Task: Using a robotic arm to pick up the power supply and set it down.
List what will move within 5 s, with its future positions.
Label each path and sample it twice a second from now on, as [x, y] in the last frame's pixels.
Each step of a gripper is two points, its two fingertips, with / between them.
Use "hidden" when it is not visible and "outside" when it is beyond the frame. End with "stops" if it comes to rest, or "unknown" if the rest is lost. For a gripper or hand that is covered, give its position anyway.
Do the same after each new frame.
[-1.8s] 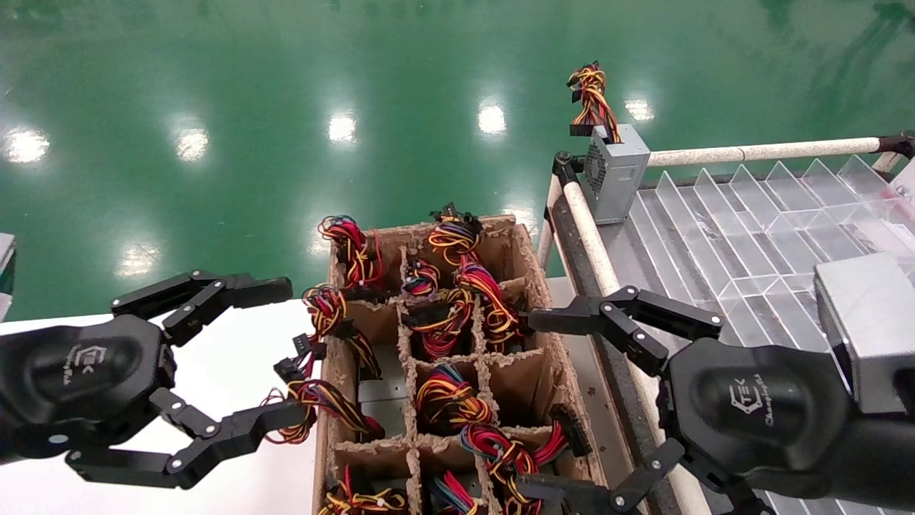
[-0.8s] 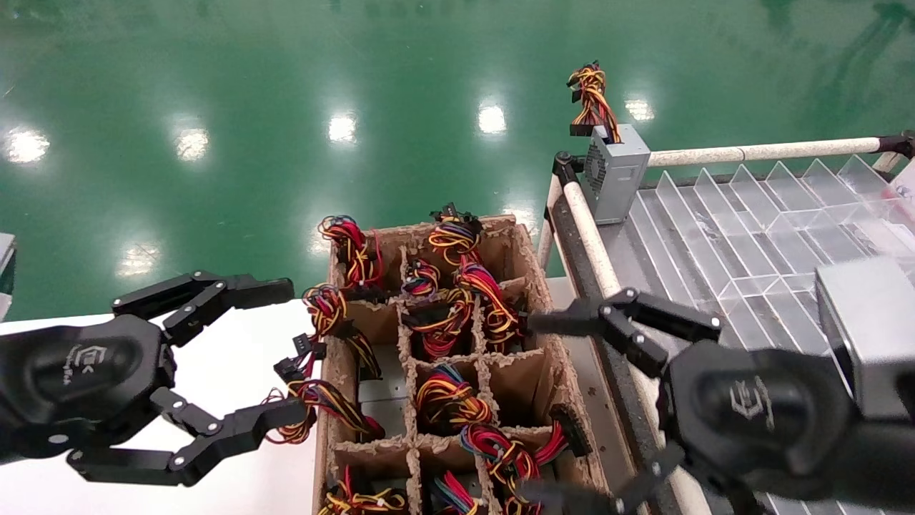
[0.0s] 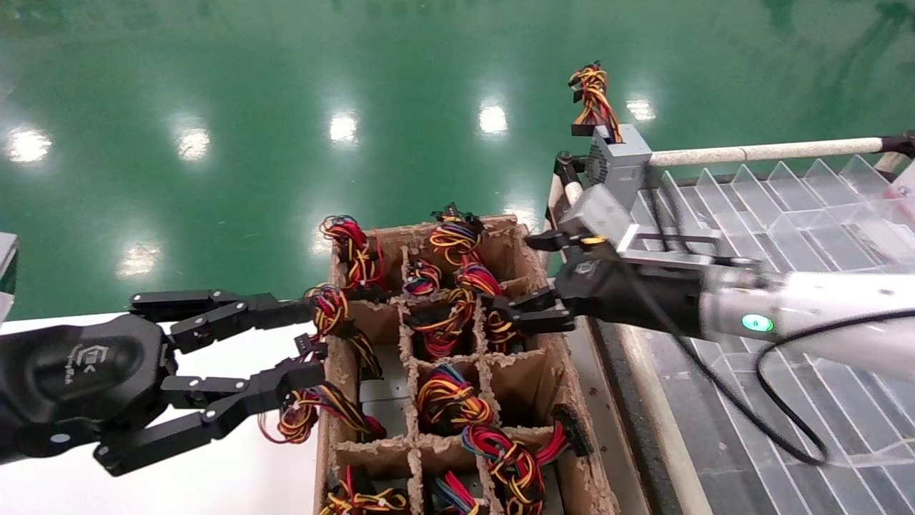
grey power supply with coloured cables: [503, 338] [503, 338] [504, 331] [505, 324] [506, 318] [534, 258] [621, 151] [724, 132] [724, 157] [694, 164] [667, 158]
robot's left gripper: [315, 371]/[306, 300] [320, 345]/[316, 319] [319, 335]/[319, 328] stops
robot's right gripper: [499, 317]/[529, 268] [489, 314]/[513, 275] [482, 309]/[494, 289] [491, 304]/[495, 297] [501, 253]/[503, 249] [541, 154]/[542, 149] [650, 22]/[651, 16] outside [765, 42]/[767, 38] [711, 62]/[712, 58] [668, 59]/[669, 55]

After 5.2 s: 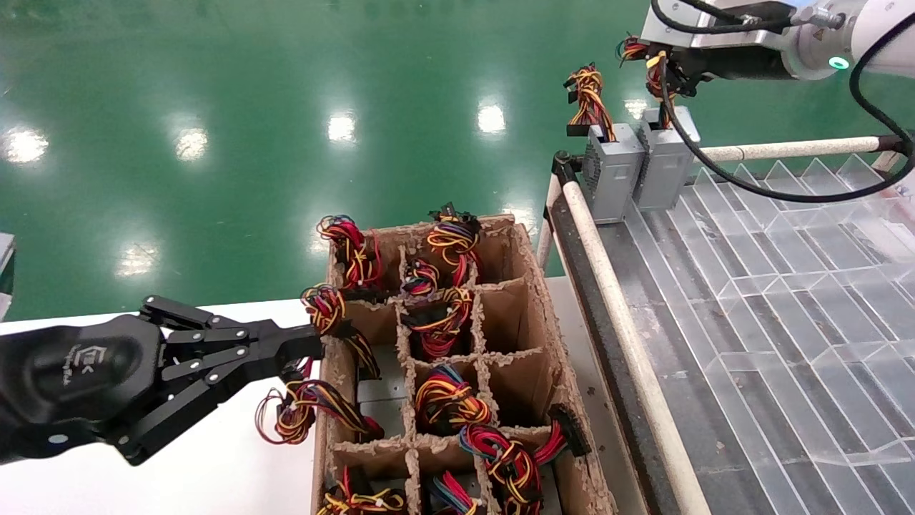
grey power supply with coloured cables: [663, 146] [659, 153] [658, 156] [659, 162] [653, 160] [642, 154] [658, 160] stops
robot's right gripper: [661, 55]/[662, 51] [663, 64]/[665, 61] [660, 70]/[662, 67] [648, 88]/[649, 85] [642, 80]/[644, 75] [632, 66]/[642, 47] [641, 90]/[664, 45] [646, 95]/[677, 35] [622, 101]/[660, 43] [599, 129]/[640, 75] [574, 190]/[611, 132]

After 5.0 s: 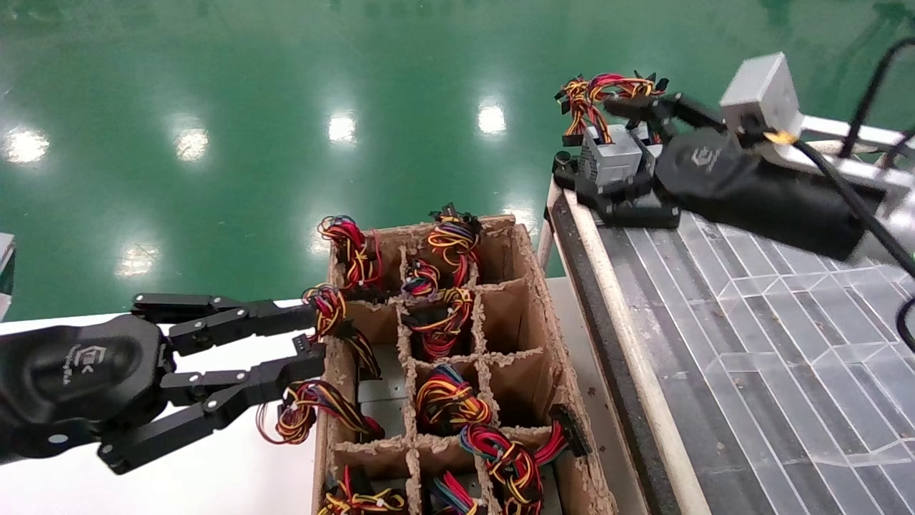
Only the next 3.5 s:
robot's left gripper: [320, 346]/[316, 318] [314, 374]/[304, 298] [302, 397]/[291, 285] stops
robot's right gripper: [574, 190]/[611, 132] [552, 348]/[571, 259] outside/[554, 391] [556, 510]/[555, 371] [555, 497]/[556, 363] stops

